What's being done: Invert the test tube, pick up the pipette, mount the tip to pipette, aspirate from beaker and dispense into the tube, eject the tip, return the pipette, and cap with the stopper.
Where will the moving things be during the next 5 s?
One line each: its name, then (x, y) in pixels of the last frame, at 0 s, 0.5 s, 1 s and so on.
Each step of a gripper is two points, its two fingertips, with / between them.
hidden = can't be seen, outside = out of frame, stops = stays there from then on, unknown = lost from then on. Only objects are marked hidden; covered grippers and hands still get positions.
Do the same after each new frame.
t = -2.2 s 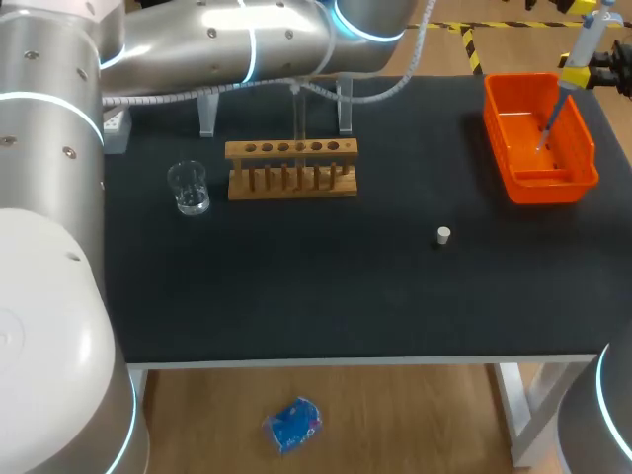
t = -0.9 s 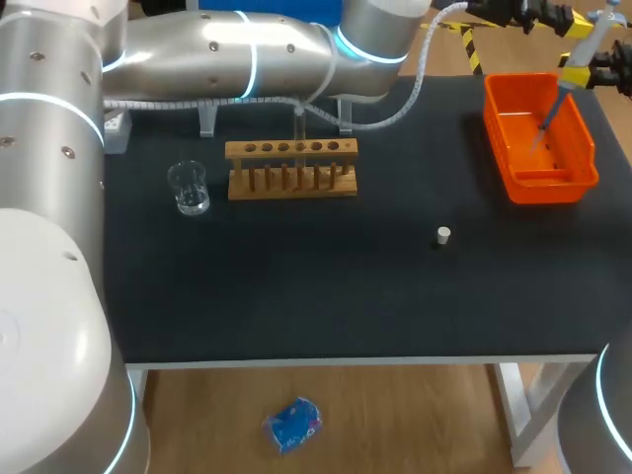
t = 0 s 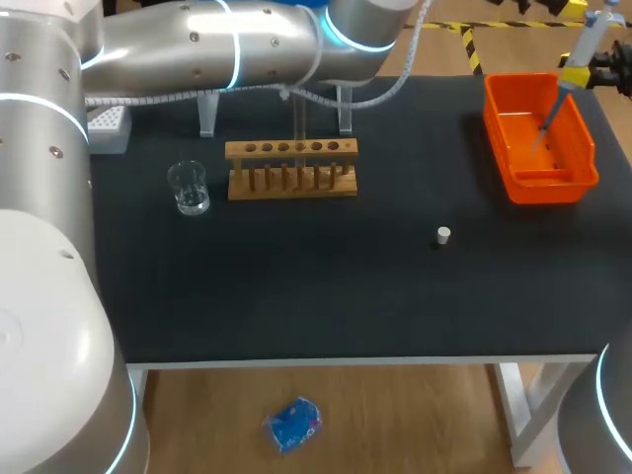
robot's left gripper: (587, 6)/(587, 6) (589, 4)/(589, 4) (591, 3)/(591, 3) outside outside (604, 1)/(604, 1) (606, 12)/(606, 12) (603, 24)/(603, 24) (595, 11)/(595, 11) outside (596, 1)/(596, 1)

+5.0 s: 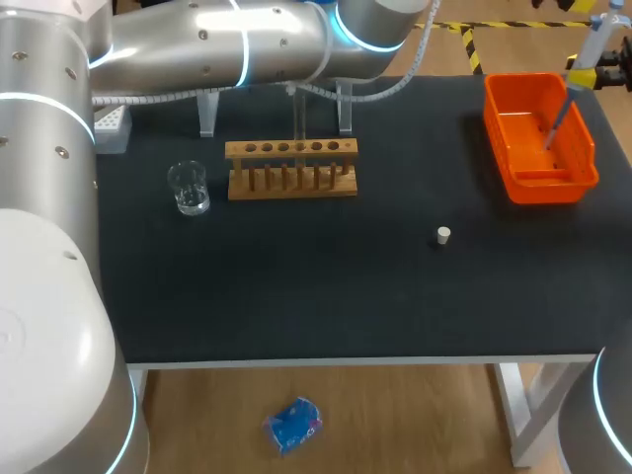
clear pipette tip: (550, 139) (553, 142) (554, 142) (554, 142) (555, 142) (552, 141) (553, 143) (554, 144) (556, 146) (559, 149) (547, 139)
robot's left gripper: (596, 1)/(596, 1) (597, 3)/(597, 3) outside (606, 5)/(606, 5) (607, 14)/(607, 14) (606, 19)/(606, 19) (602, 8)/(602, 8) (603, 9)/(603, 9) (603, 17)/(603, 17) (600, 23)/(601, 23) (596, 33)/(596, 33)

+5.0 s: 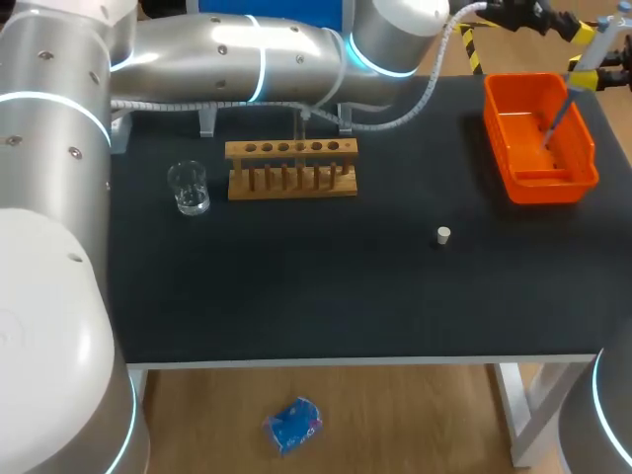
robot's left gripper: (596, 33)/(596, 33) (595, 16)/(595, 16) (603, 3)/(603, 3) (610, 11)/(610, 11) (607, 21)/(607, 21) (607, 29)/(607, 29) (608, 28)/(608, 28) (613, 13)/(613, 13) outside/(616, 11) outside/(610, 24) (584, 11)/(606, 43)

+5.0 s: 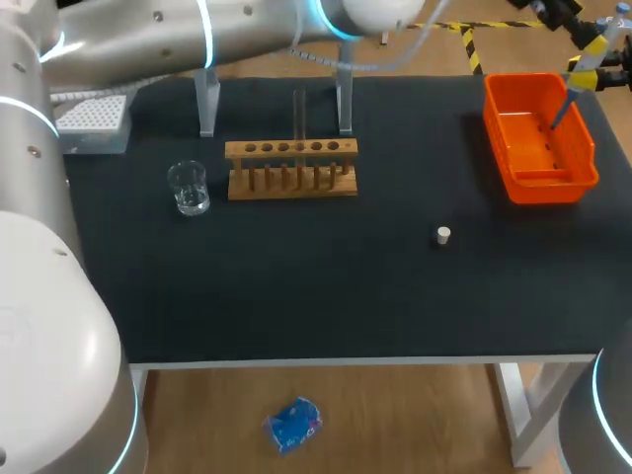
white and blue pipette: (594, 61) (594, 61) (594, 61) (594, 61) (594, 61) (594, 61) (599, 62) (599, 77) (572, 115) (523, 133) (481, 149)
robot's left gripper: (584, 11)/(606, 43) (550, 73)/(572, 110) (498, 115)/(516, 152) (458, 117)/(472, 155) (452, 127)/(470, 166) (455, 132)/(473, 171) stops
robot's right gripper: (566, 77)/(564, 67) (566, 77)/(564, 67) (566, 77)/(564, 67) (566, 77)/(564, 67) (566, 77)/(564, 67) (566, 77)/(564, 67) (567, 79)/(565, 69) (582, 91)/(579, 81) (547, 136)/(543, 126) (499, 158)/(495, 147) (458, 171)/(454, 160)

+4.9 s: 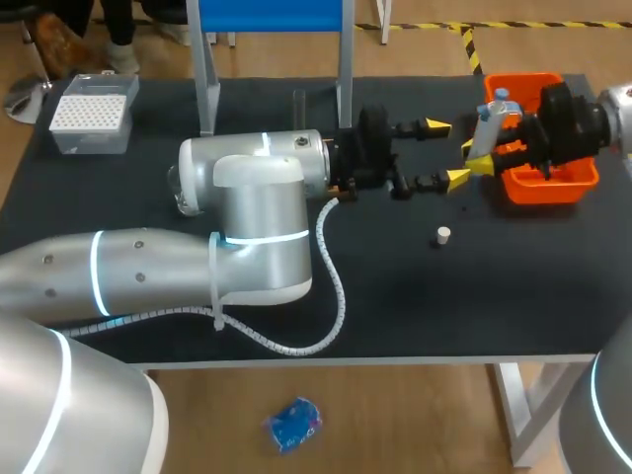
white and blue pipette: (485, 143) (467, 161) (456, 159) (454, 158) (455, 158) (455, 158) (455, 158) (455, 158) (455, 158) (442, 152) (408, 139)
robot's left gripper: (453, 132)/(470, 171) (453, 131)/(470, 171) (454, 136)/(467, 166) (457, 141)/(465, 160) (459, 145)/(464, 156) (459, 145)/(464, 156) (459, 145)/(464, 156) (459, 145)/(463, 156) (459, 145)/(463, 156) (459, 145)/(463, 156) (419, 123)/(426, 134)
robot's right gripper: (462, 165)/(459, 154) (444, 185)/(440, 174) (435, 181)/(431, 170) (432, 179)/(428, 168) (433, 181)/(429, 167) (444, 187)/(433, 148) (474, 194)/(463, 156) (494, 216)/(486, 180) (502, 233)/(493, 197) stops

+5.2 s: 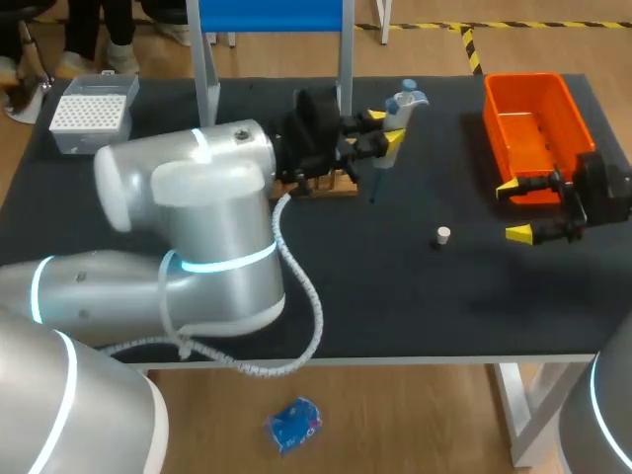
white and blue pipette: (395, 133) (329, 159) (320, 171) (261, 150) (207, 146) (198, 147) (176, 137) (135, 117) (129, 106) (151, 104) (166, 83)
robot's left gripper: (395, 121)/(403, 132) (328, 144)/(338, 153) (318, 155)/(329, 165) (257, 135)/(270, 143) (197, 130)/(210, 136) (194, 131)/(207, 138) (169, 113)/(183, 119) (123, 105)/(137, 108) (126, 99)/(140, 102) (141, 91)/(155, 96) (164, 64)/(176, 69)

